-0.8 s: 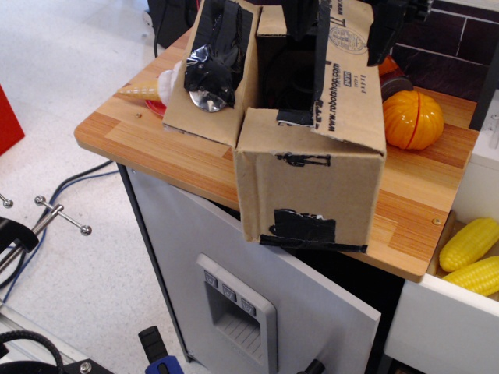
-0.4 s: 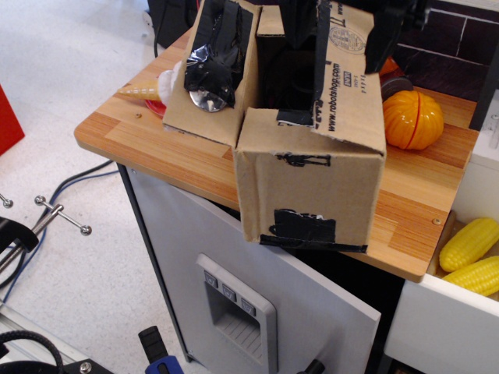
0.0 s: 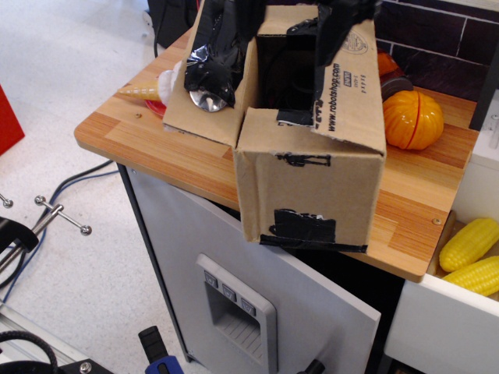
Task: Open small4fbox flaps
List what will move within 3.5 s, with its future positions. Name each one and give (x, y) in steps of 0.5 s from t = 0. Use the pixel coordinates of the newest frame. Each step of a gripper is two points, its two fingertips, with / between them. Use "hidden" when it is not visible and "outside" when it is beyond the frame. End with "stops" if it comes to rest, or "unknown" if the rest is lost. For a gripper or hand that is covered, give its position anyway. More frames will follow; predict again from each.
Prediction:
cardboard box with black tape: (298, 122) (298, 122) (298, 122) (299, 124) (303, 122) (341, 134) (343, 132) (346, 132)
black robot gripper: (246, 41)/(323, 65) (234, 59)/(308, 82) (222, 77)/(292, 99) (218, 89)/(287, 109) (236, 88)/(306, 106) (290, 76)/(361, 95) (323, 51)/(398, 71) (362, 51)/(438, 70)

